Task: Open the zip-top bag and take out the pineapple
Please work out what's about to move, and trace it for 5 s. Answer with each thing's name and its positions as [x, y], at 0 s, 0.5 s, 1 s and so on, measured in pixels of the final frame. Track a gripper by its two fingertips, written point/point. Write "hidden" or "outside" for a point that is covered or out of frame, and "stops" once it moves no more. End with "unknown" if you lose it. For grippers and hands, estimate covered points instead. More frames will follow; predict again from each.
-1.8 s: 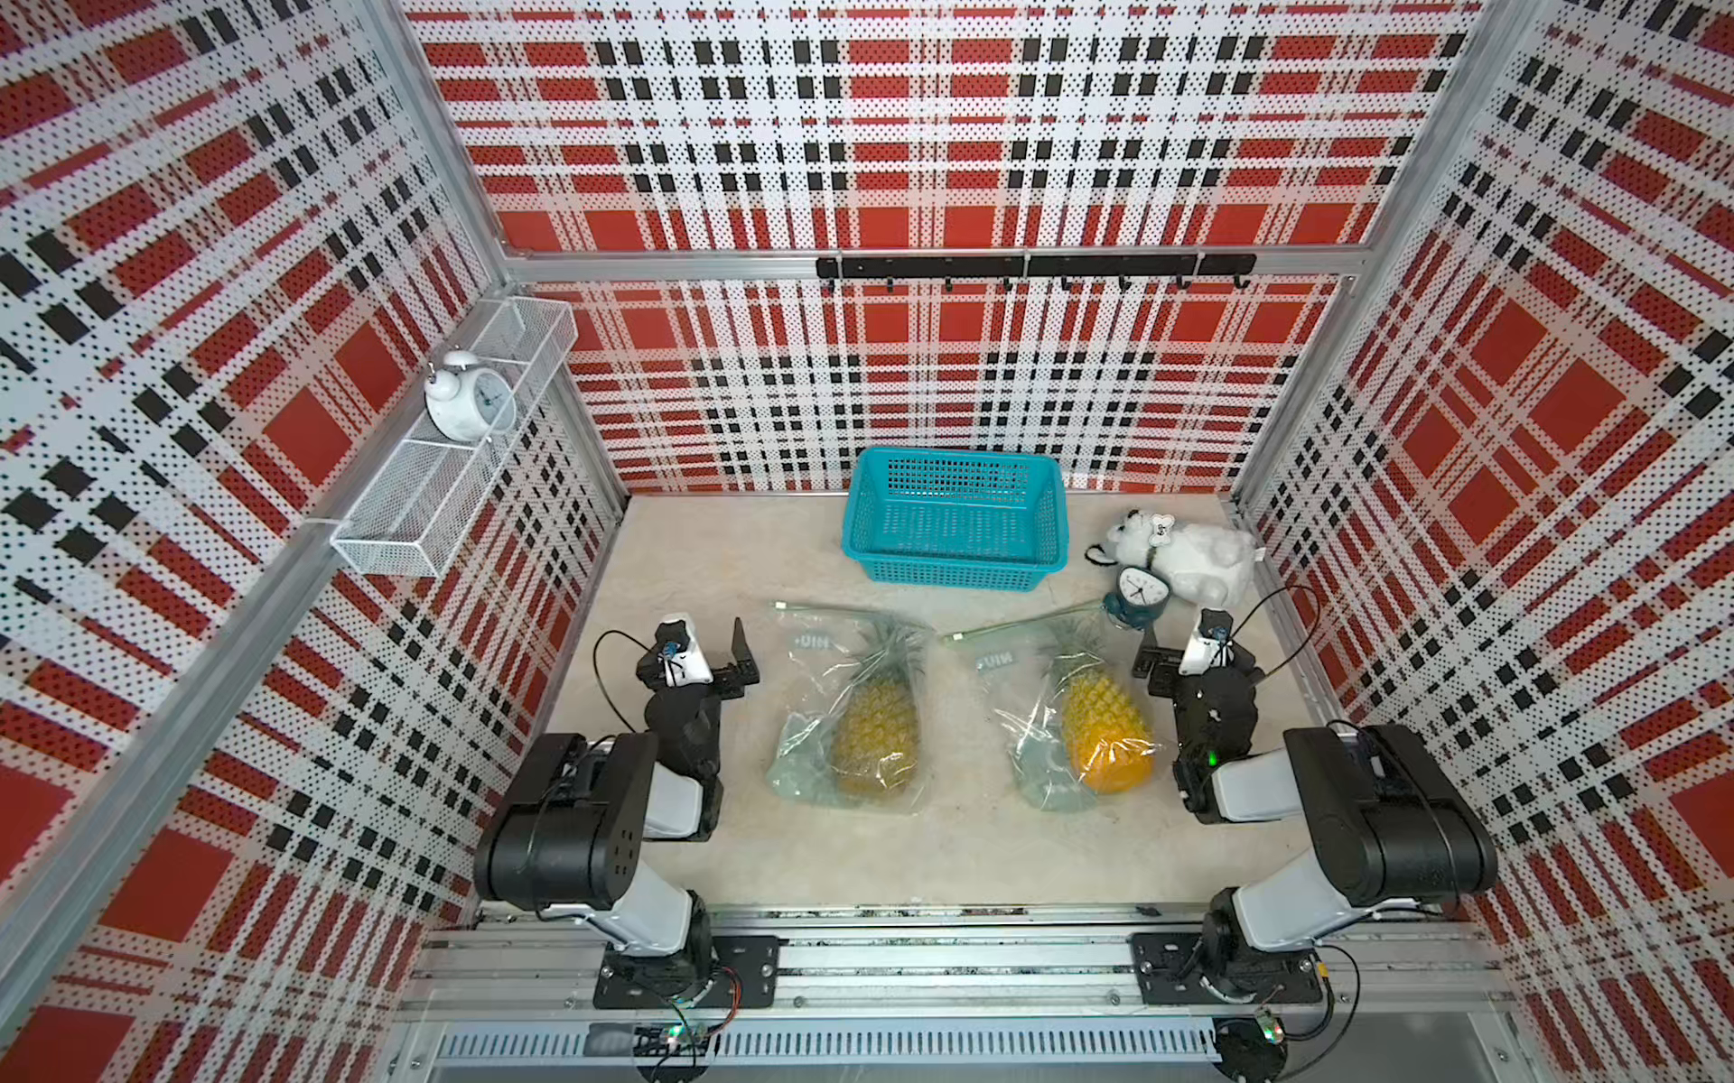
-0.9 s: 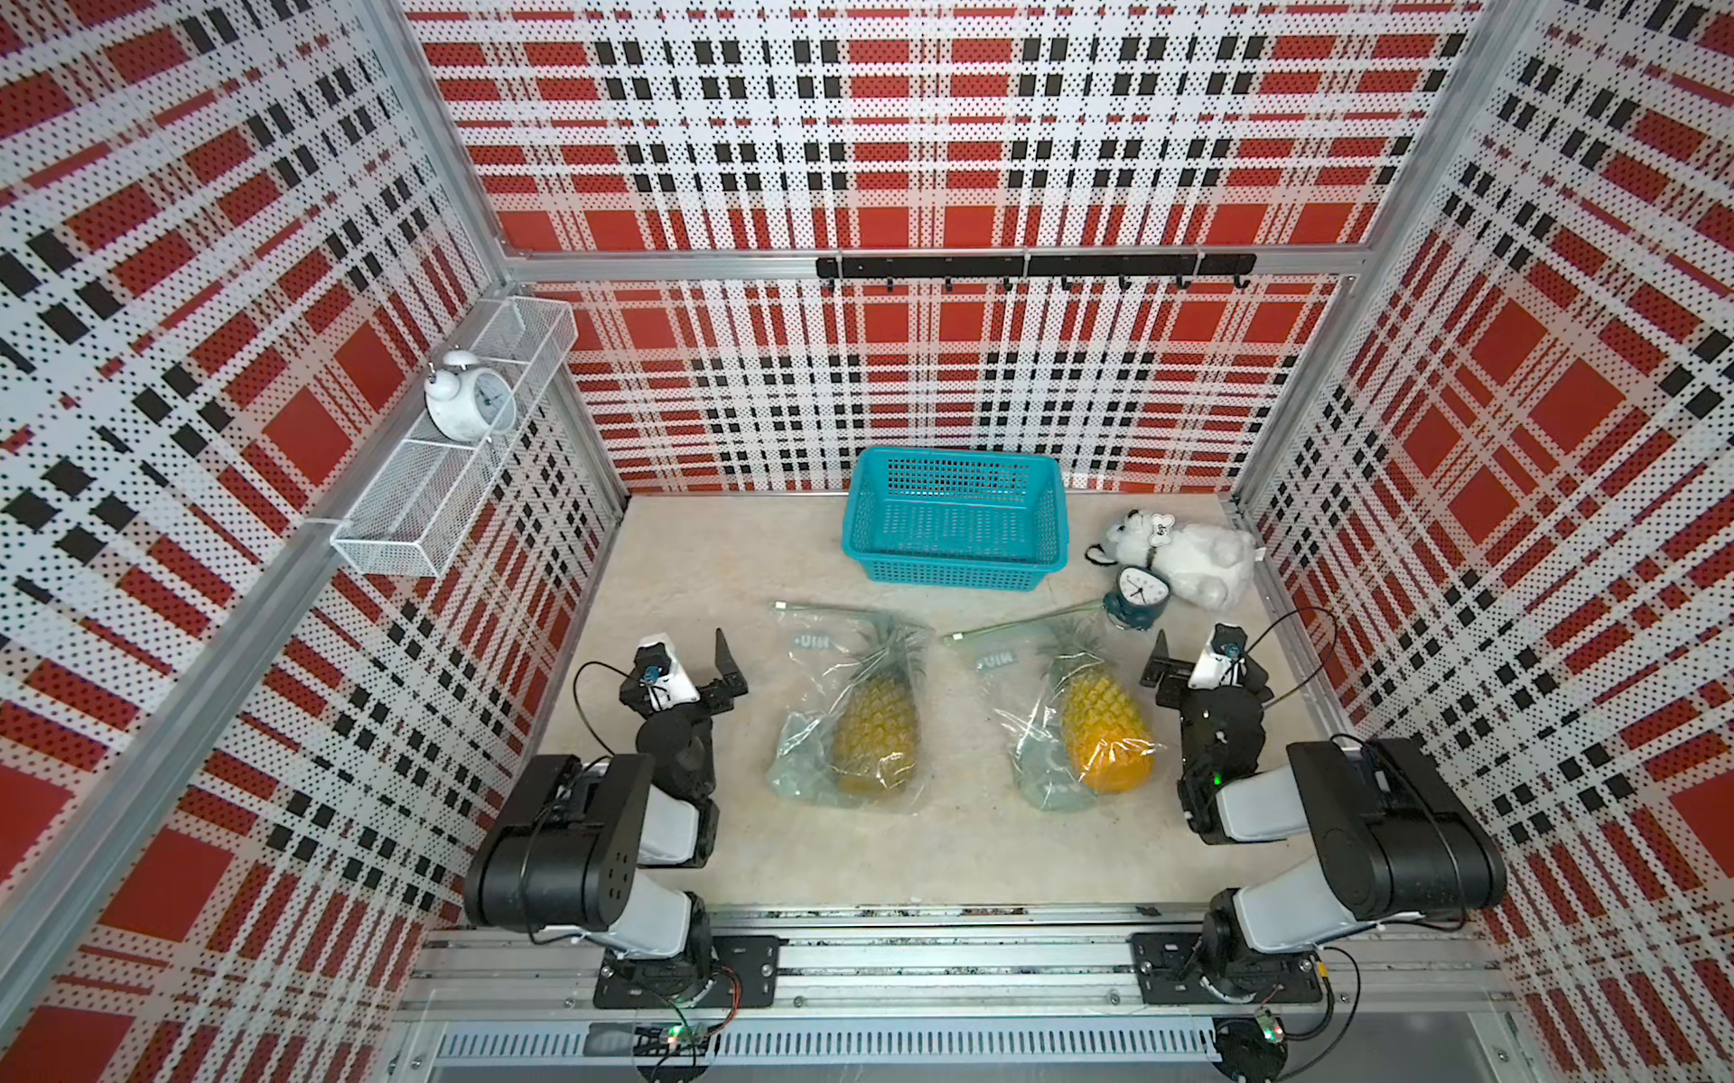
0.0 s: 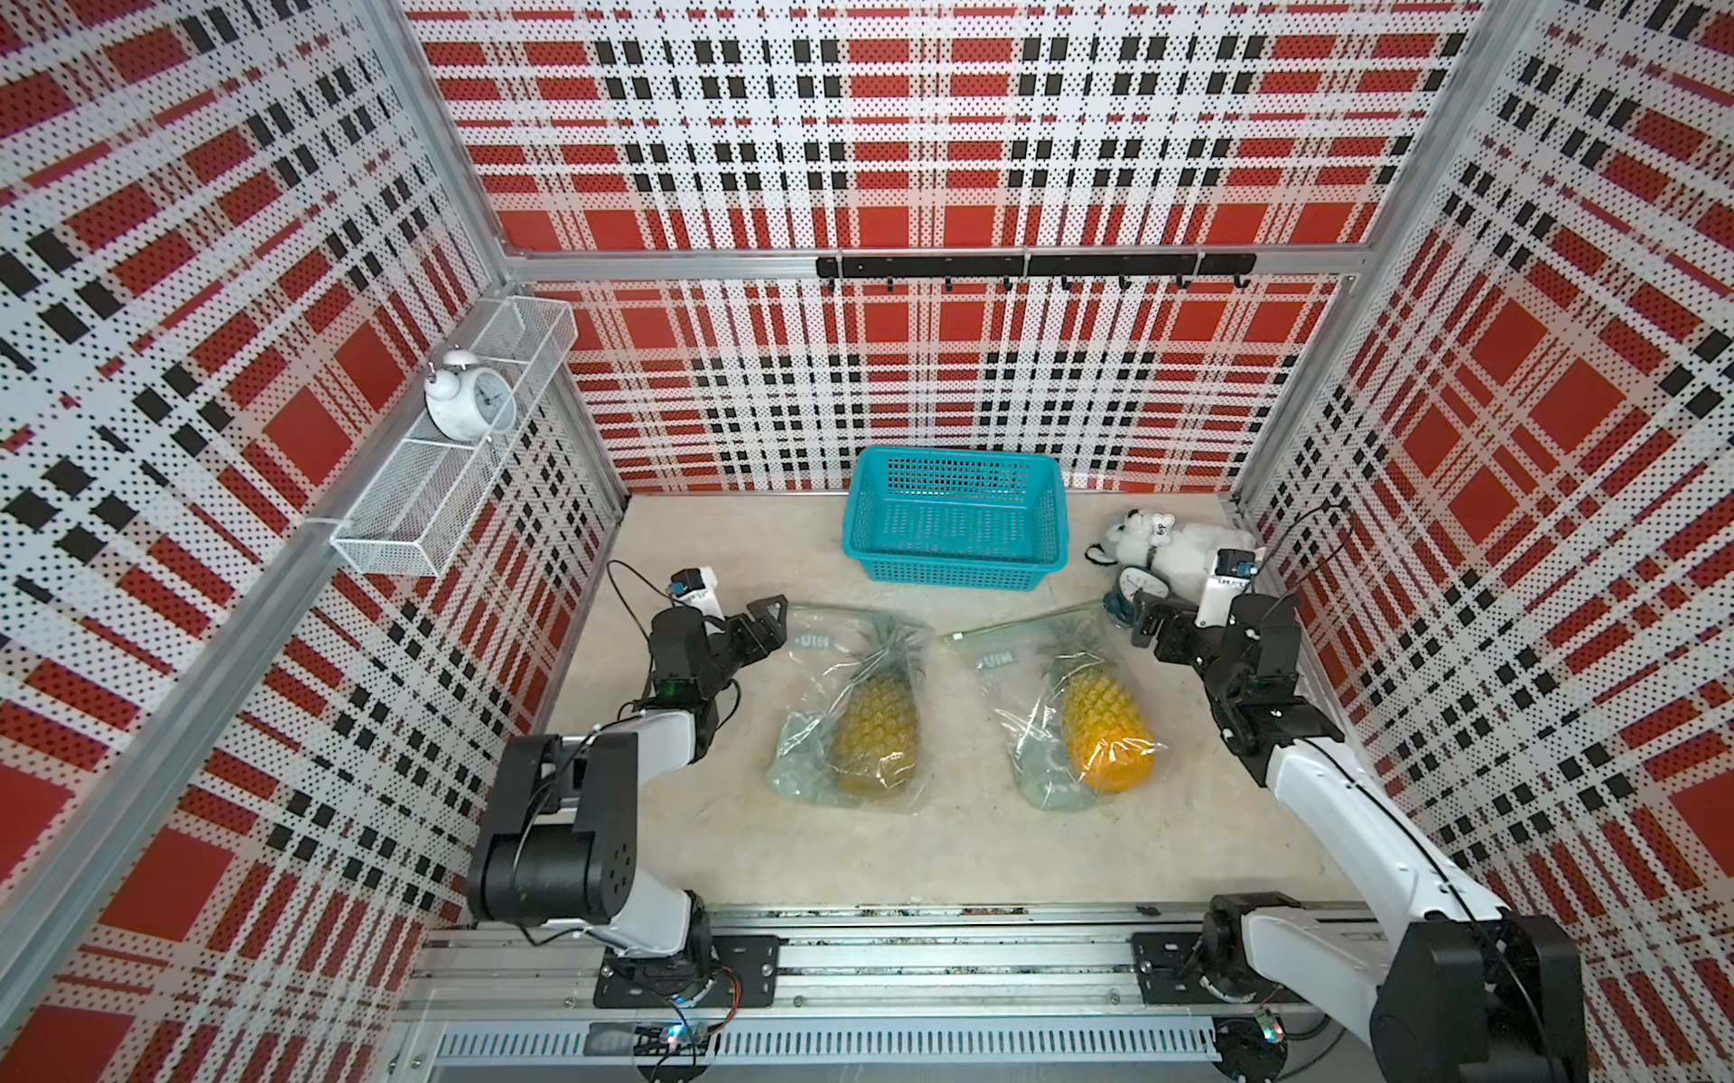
pineapple: [875, 715] [875, 715] [875, 715] [883, 707] [898, 696] [920, 694] [937, 694] [937, 697] [936, 697] [921, 676] [908, 673]
clear zip-top bag: [851, 707] [851, 707] [851, 707] [863, 697] [888, 681] [909, 674] [927, 670] [929, 677] [927, 676] [909, 660] [890, 663]
robot's left gripper: [746, 618]/[784, 601] [779, 621]/[795, 612] [782, 631]/[800, 621] [809, 607]/[811, 606] [863, 568]/[865, 568] [944, 562]/[945, 563] [949, 571]/[951, 573] [959, 578]/[959, 579] [963, 581]/[964, 582] [906, 573]/[908, 574] [867, 592]/[868, 593]
robot's right gripper: [1137, 597]/[1203, 606] [1127, 613]/[1192, 622] [1126, 614]/[1191, 623] [1107, 611]/[1170, 615] [1013, 580]/[1051, 554] [975, 580]/[995, 543] [974, 600]/[987, 550] [969, 596]/[977, 541] [976, 588]/[976, 584] [957, 593]/[957, 590] [919, 607]/[920, 604]

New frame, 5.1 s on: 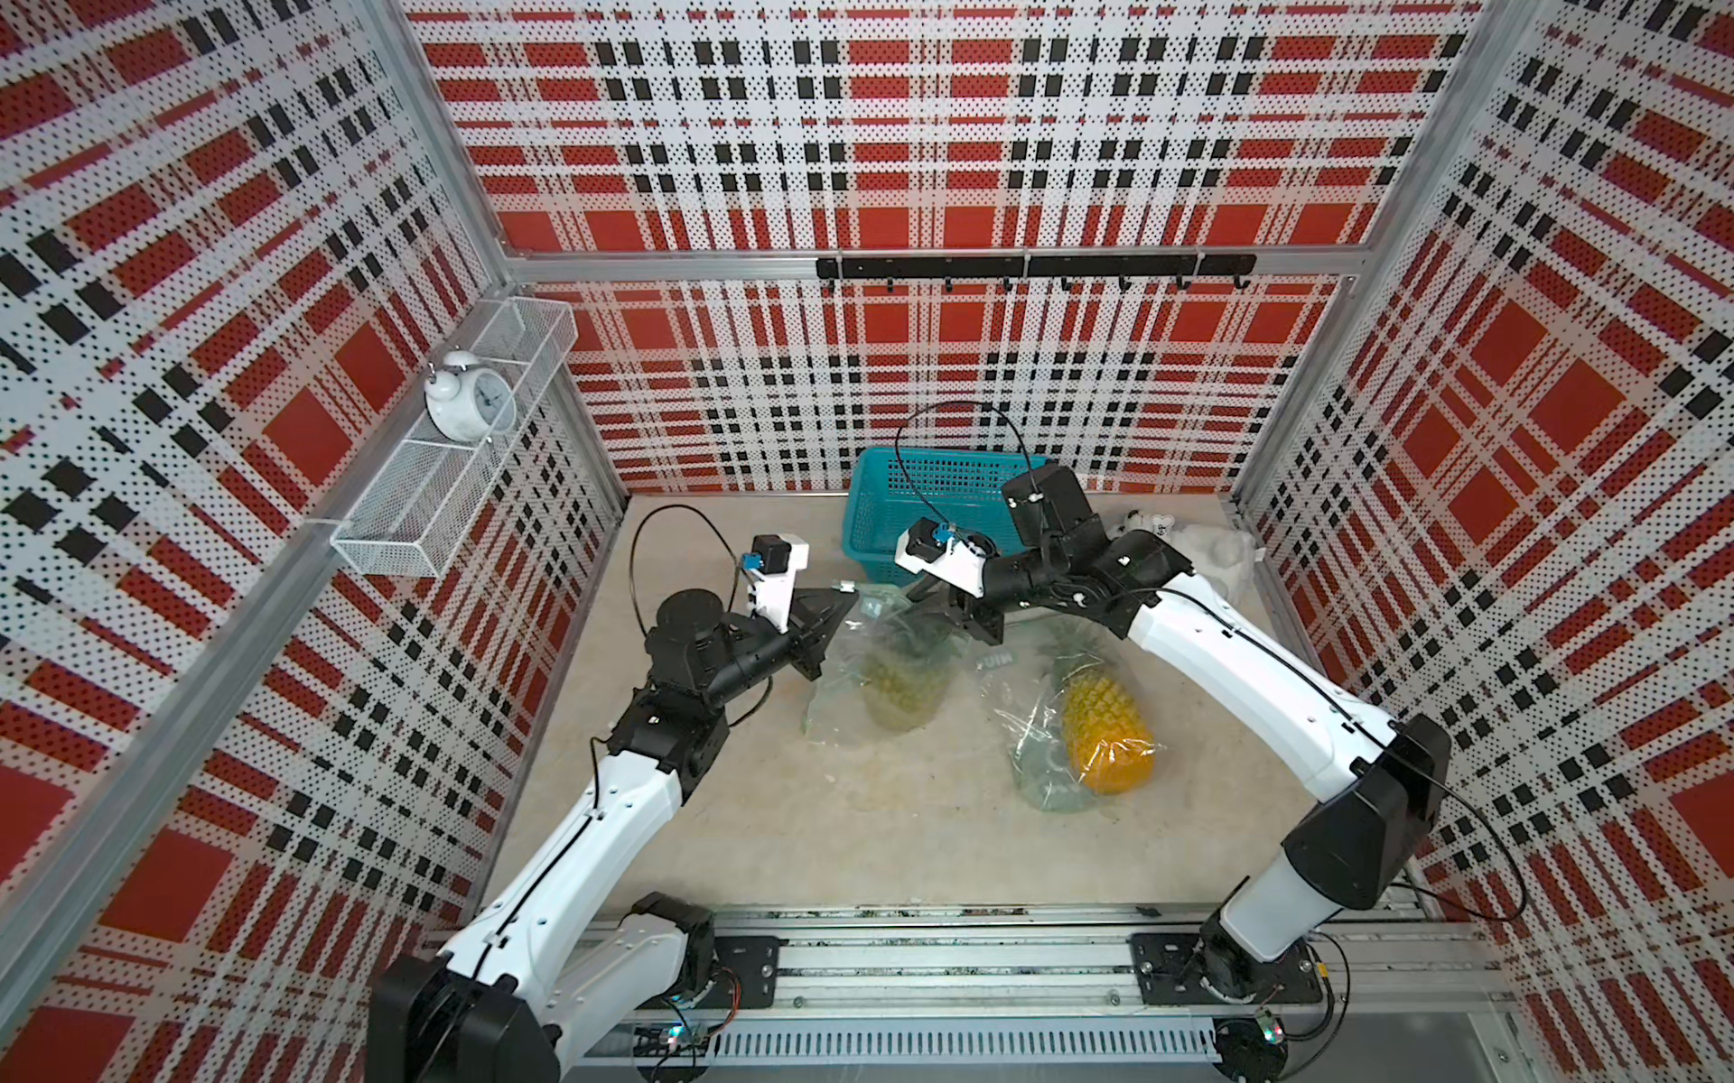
robot's left gripper: [855, 592]/[856, 593] [858, 599]/[860, 600] [851, 598]/[852, 599] [847, 600]/[849, 601] [848, 603]/[849, 604] [826, 593]/[838, 602] [815, 588]/[826, 597] [822, 594]/[827, 599] [827, 597]/[828, 599] [817, 590]/[818, 591] [802, 584]/[804, 585]
robot's right gripper: [910, 613]/[912, 598] [882, 603]/[886, 555] [852, 623]/[854, 576] [840, 611]/[842, 583] [835, 598]/[837, 579] [834, 590]/[835, 584] [834, 594]/[834, 588] [833, 597]/[834, 591] [834, 597]/[834, 591] [840, 591]/[841, 585] [855, 592]/[856, 586]

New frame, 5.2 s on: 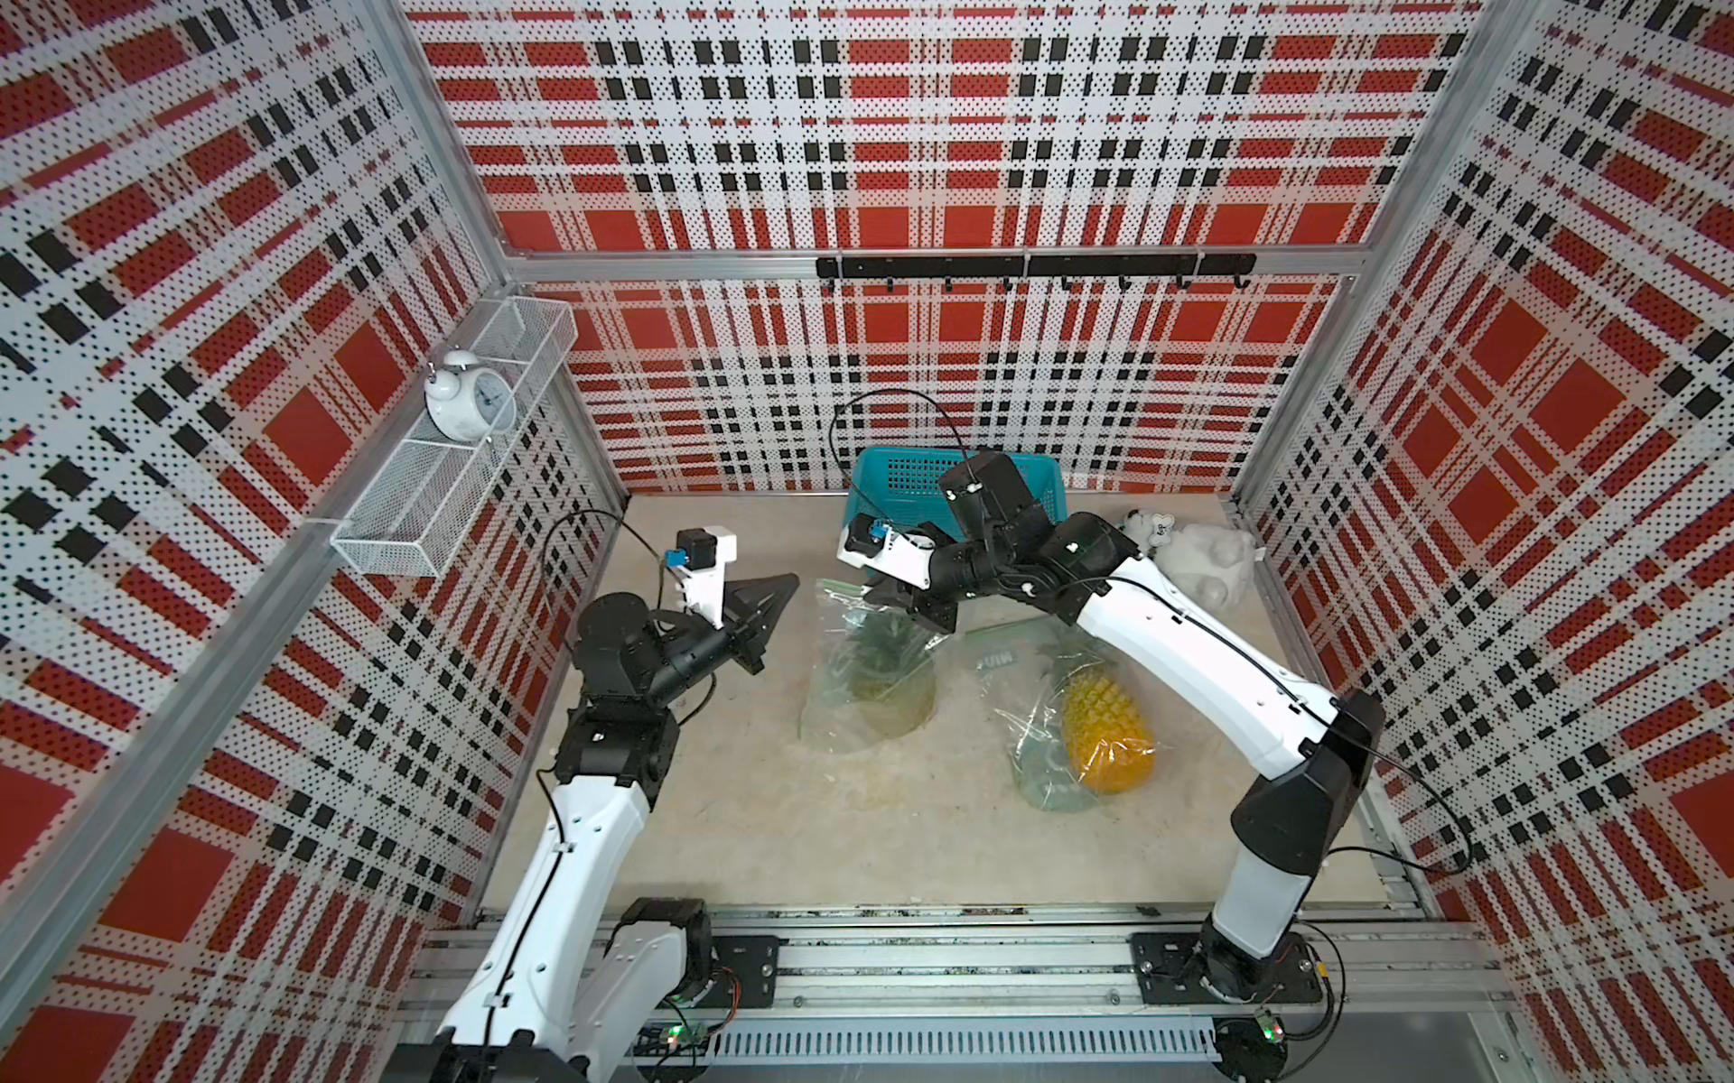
robot's left gripper: [793, 579]/[795, 580] [787, 571]/[800, 580] [824, 573]/[848, 598] [847, 578]/[858, 591] [839, 579]/[840, 581] [823, 576]/[824, 577] [819, 575]/[821, 576] [815, 575]/[816, 576] [820, 576]/[822, 577] [864, 595]/[865, 596] [850, 615]/[852, 616]
robot's right gripper: [870, 595]/[871, 589] [905, 599]/[907, 593] [887, 590]/[887, 584] [885, 595]/[886, 589] [881, 589]/[882, 583] [905, 595]/[907, 590] [961, 603]/[963, 598] [1009, 609]/[1011, 604] [1019, 610]/[1021, 605] [997, 612]/[999, 607] [977, 621]/[979, 616]

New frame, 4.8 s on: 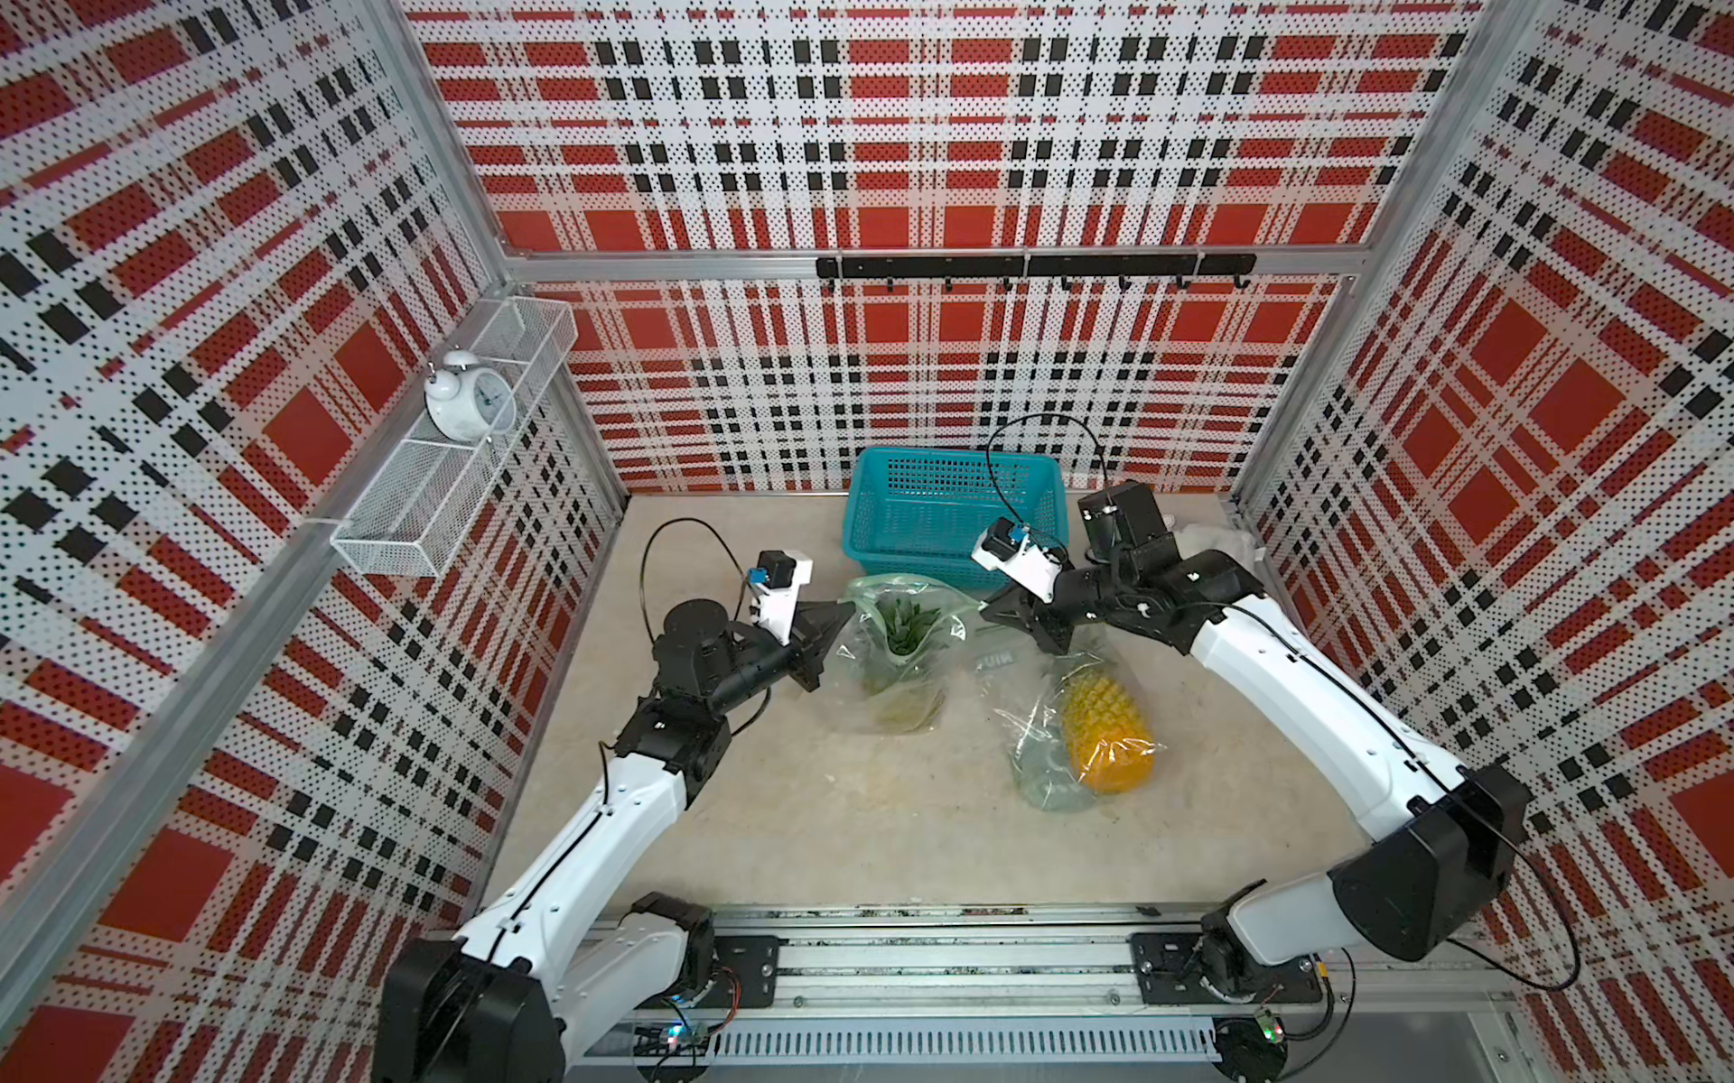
pineapple: [905, 669] [905, 669] [905, 669] [905, 669] [905, 669] [903, 671] [902, 671] [905, 671] [924, 658] [916, 631] [915, 625]
clear zip-top bag: [897, 655] [897, 655] [897, 655] [896, 656] [894, 658] [892, 660] [891, 661] [891, 661] [905, 644] [897, 617] [897, 614]
robot's left gripper: [853, 608]/[855, 609] [862, 622]/[863, 623] [863, 631]/[865, 632] [863, 631]/[865, 632] [863, 631]/[864, 632] [863, 631]/[864, 631] [863, 631]/[864, 632] [826, 629]/[864, 648] [765, 641]/[803, 644] [787, 644]/[806, 626] [801, 650]/[817, 625]
robot's right gripper: [982, 615]/[984, 610] [977, 623]/[979, 618] [971, 614]/[987, 578] [911, 591]/[925, 547] [890, 625]/[907, 582] [895, 636]/[912, 596] [888, 646]/[900, 617] [896, 627]/[898, 622] [926, 606]/[929, 602] [924, 575]/[926, 570] [922, 568]/[925, 563]

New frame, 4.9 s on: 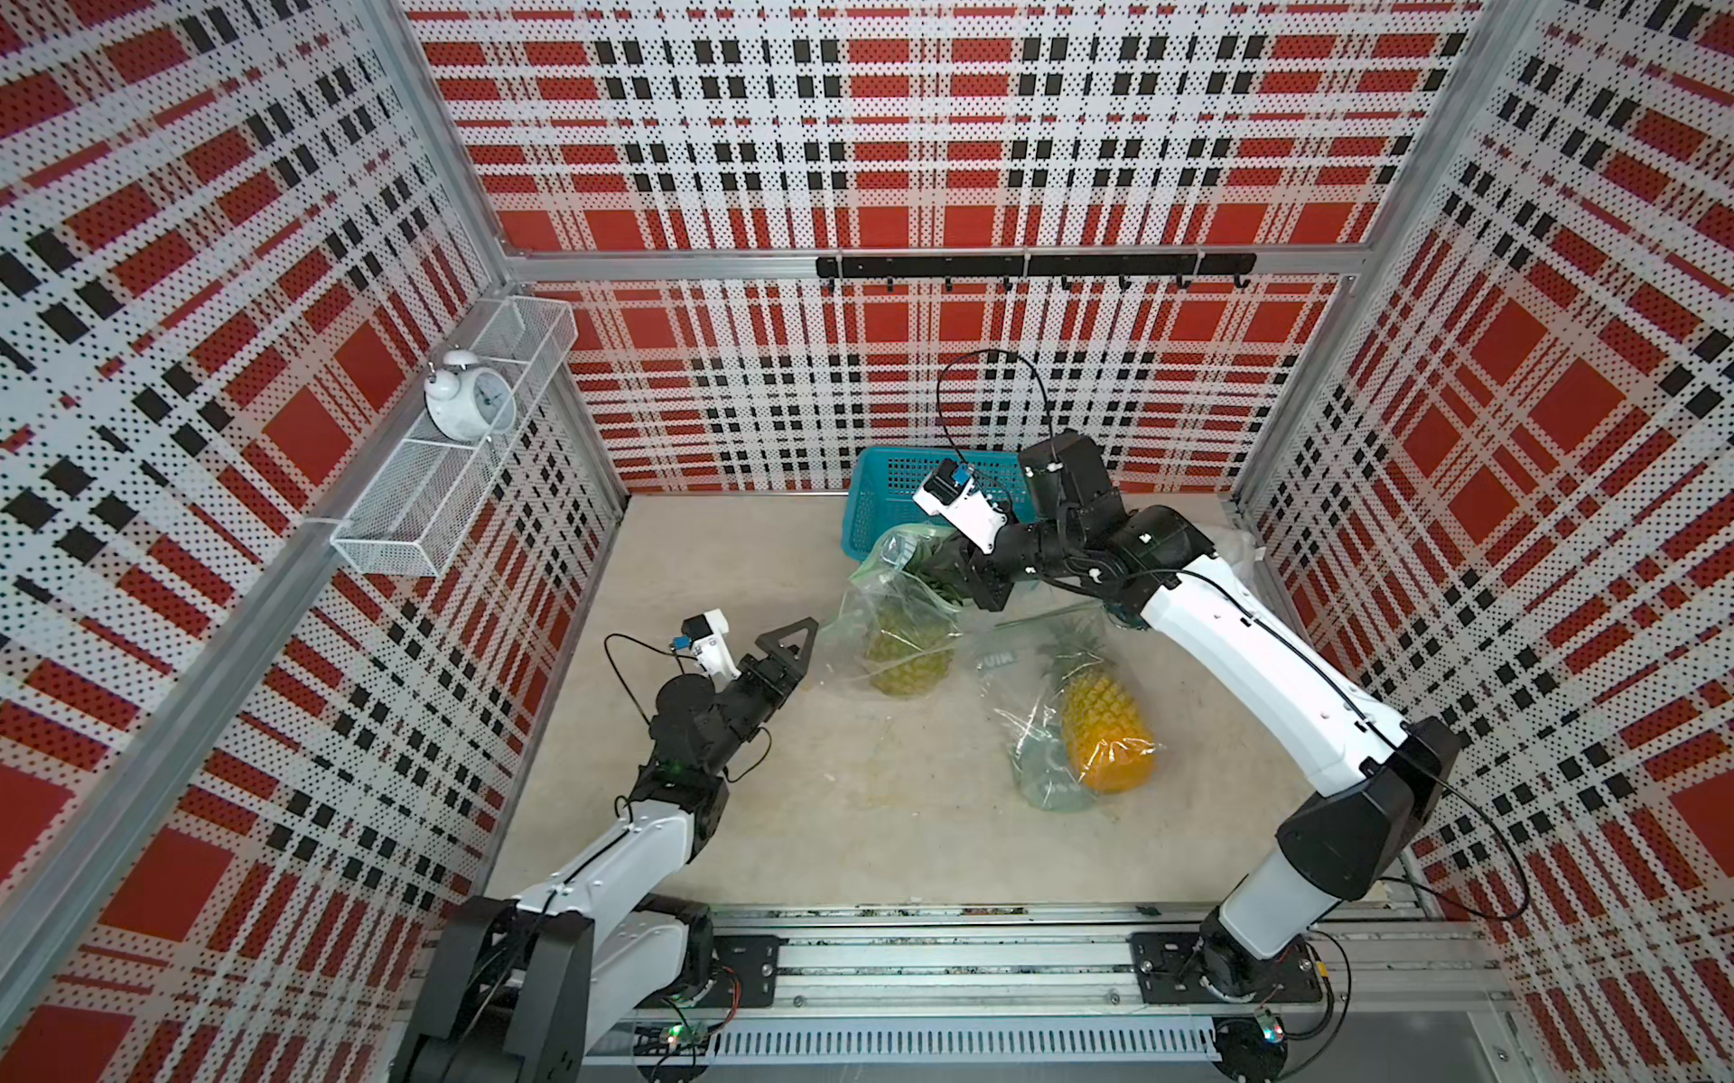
pineapple: [916, 625] [910, 623] [907, 621] [903, 612] [919, 574] [954, 533] [980, 490] [993, 459] [1020, 464] [1024, 504] [1022, 514]
clear zip-top bag: [897, 615] [896, 609] [892, 604] [891, 599] [905, 601] [903, 601] [893, 589] [877, 604] [809, 590] [786, 579] [784, 579]
robot's left gripper: [799, 650]/[816, 625] [818, 643]/[822, 636] [811, 643]/[811, 643] [797, 656]/[798, 655] [803, 670]/[804, 670] [787, 665]/[789, 664] [771, 661]/[772, 660] [753, 668]/[754, 667] [690, 669]/[692, 668] [670, 675]/[671, 673] [669, 678]/[671, 676]
robot's right gripper: [923, 568]/[925, 563] [918, 563]/[920, 559] [919, 562]/[921, 557] [931, 546]/[933, 541] [956, 510]/[959, 506] [996, 476]/[1000, 471] [1038, 426]/[1043, 422] [1061, 387]/[1066, 384] [1066, 401]/[1071, 399] [1047, 442]/[1052, 441] [1039, 444]/[1043, 443]

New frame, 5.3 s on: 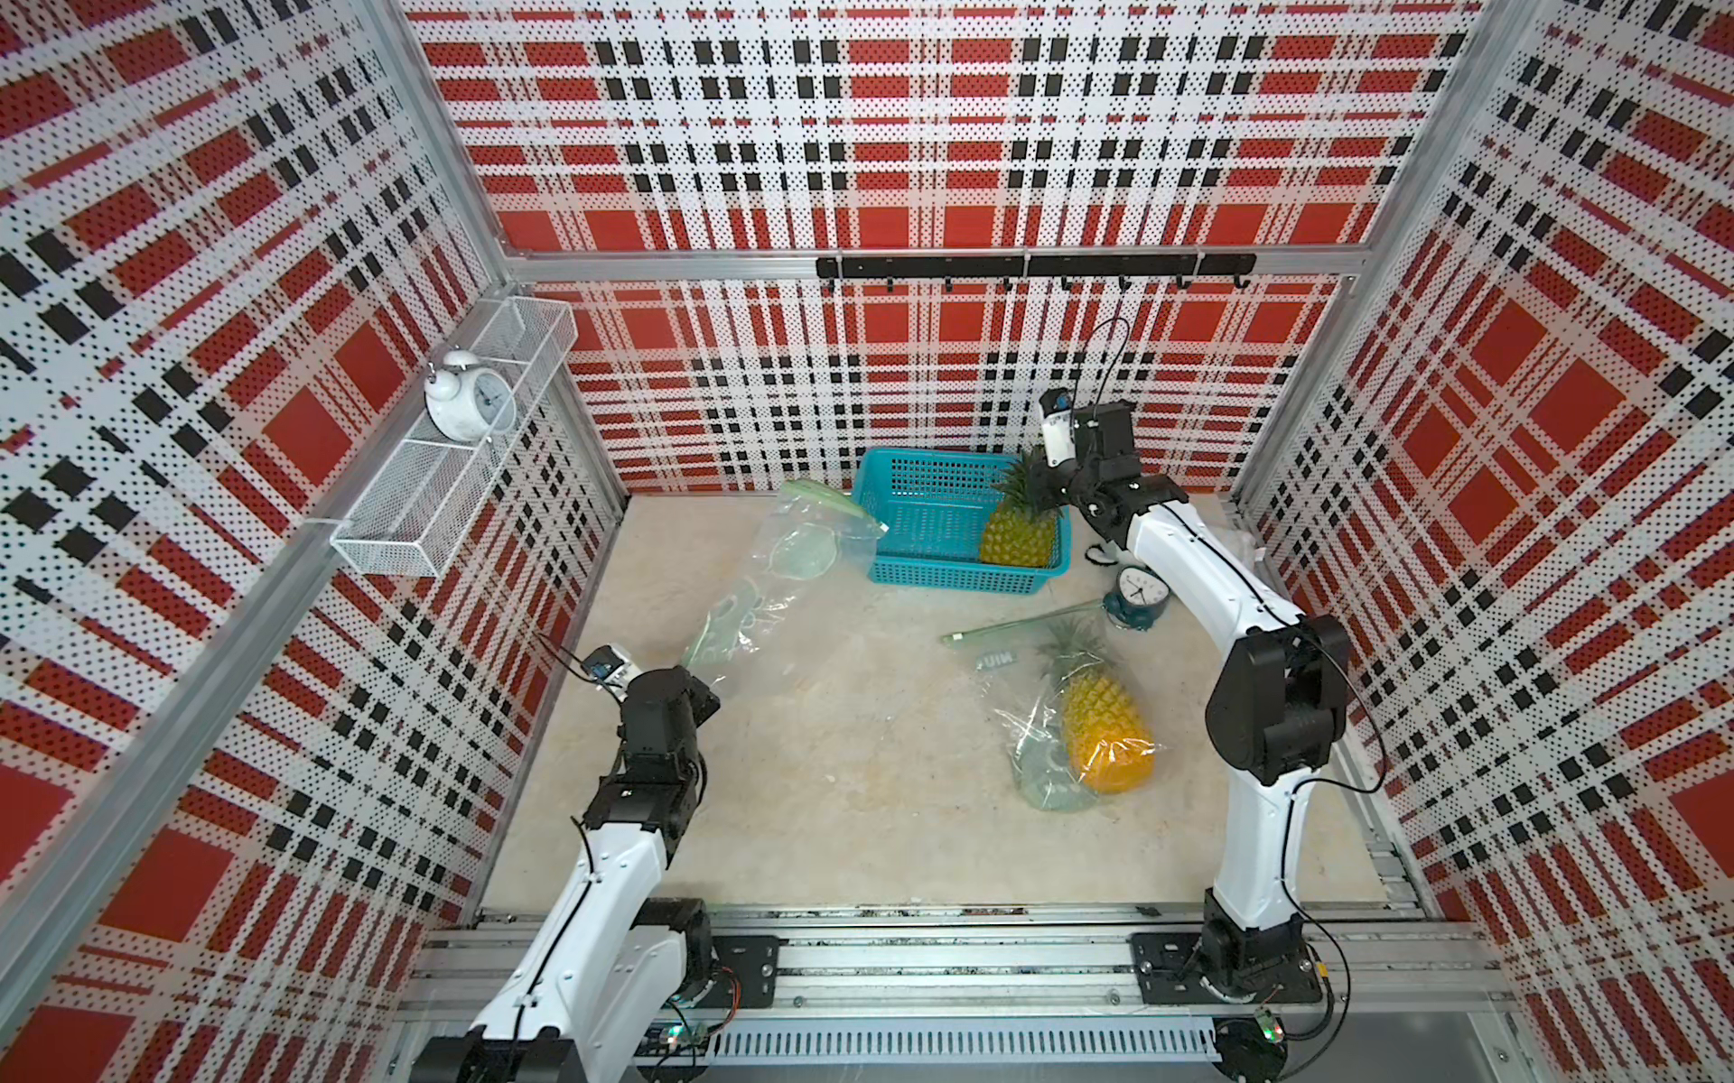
clear zip-top bag: [783, 579] [783, 579] [783, 579] [774, 577] [747, 577] [735, 588] [756, 604] [802, 644] [788, 639] stops
robot's left gripper: [668, 678]/[670, 676] [668, 678]/[670, 676] [670, 678]/[671, 676] [666, 679]/[667, 677] [629, 659]/[630, 657] [615, 654]/[635, 636] [642, 615]/[690, 588] [751, 614]/[795, 609] [902, 667]/[941, 662] [952, 667]/[981, 653] [953, 678]/[980, 661]
robot's right gripper: [1034, 466]/[1039, 465] [1032, 472]/[1036, 471] [1020, 470]/[1044, 464] [1028, 442]/[1065, 434] [1057, 454]/[1100, 444] [1069, 499]/[1112, 488] [1089, 543]/[1136, 533] [1102, 601]/[1148, 597] [1091, 637]/[1135, 635] [1084, 650]/[1121, 650] [1083, 661]/[1119, 661]

